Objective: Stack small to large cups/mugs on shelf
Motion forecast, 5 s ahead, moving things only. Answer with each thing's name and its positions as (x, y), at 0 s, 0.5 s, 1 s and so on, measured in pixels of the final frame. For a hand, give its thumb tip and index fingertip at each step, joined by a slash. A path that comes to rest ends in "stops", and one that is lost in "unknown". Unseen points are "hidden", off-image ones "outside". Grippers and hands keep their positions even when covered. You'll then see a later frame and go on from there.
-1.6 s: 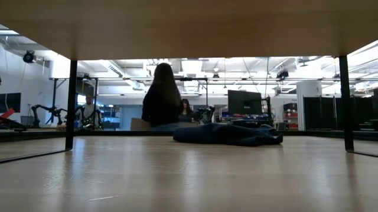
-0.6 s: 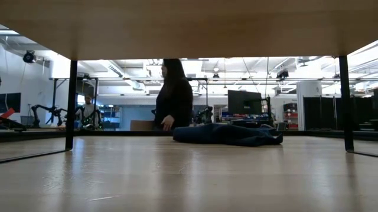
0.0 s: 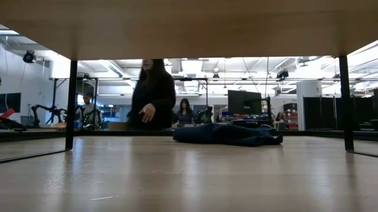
large green board: hidden hidden hidden (65, 133) (58, 126) (46, 125) (31, 129) (20, 132) (13, 129) (8, 123) (3, 120)
human hand on the left: outside outside outside (67, 115)/(62, 126) (62, 104)/(55, 114) (52, 101)/(44, 111) (34, 106)/(25, 116) (13, 111)/(5, 120) (11, 104)/(3, 115) (16, 95)/(6, 108) outside
human hand on the right: (139, 113)/(142, 121) outside outside outside outside outside (51, 104)/(55, 107) (33, 110)/(36, 116) outside outside outside

